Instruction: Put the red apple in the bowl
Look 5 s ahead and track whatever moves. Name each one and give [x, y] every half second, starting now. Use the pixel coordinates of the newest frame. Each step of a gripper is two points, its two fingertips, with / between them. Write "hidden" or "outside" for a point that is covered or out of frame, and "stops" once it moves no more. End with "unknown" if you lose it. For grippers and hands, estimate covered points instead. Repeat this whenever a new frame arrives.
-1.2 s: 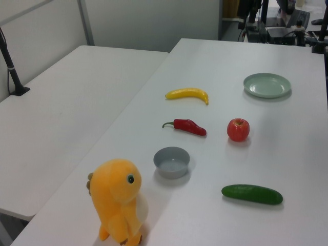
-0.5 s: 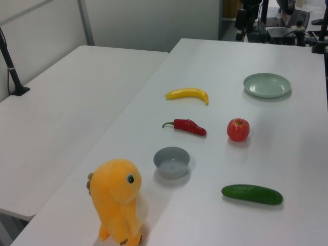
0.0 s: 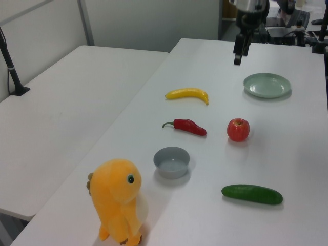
red apple: [238, 130] [238, 130] [238, 130] [238, 130] [238, 130] [238, 130] [219, 125] [198, 119] [178, 139] [174, 148] [174, 153]
gripper: [244, 56]/[237, 65] [248, 88]/[244, 98] [242, 104]/[240, 116] [239, 113]/[237, 125] [239, 119]/[239, 131] [239, 120]/[239, 131] [225, 107]/[223, 118] [203, 108]/[199, 119] [180, 132]/[175, 143] [178, 137]/[174, 149] [178, 133]/[173, 149]

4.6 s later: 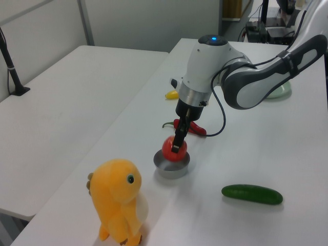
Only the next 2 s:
red apple: [174, 149] [174, 154] [173, 158] stops
gripper: [179, 137]/[174, 150] [178, 131]/[172, 147] [201, 87]/[194, 101] [236, 53]/[225, 65] [245, 53]/[236, 64]

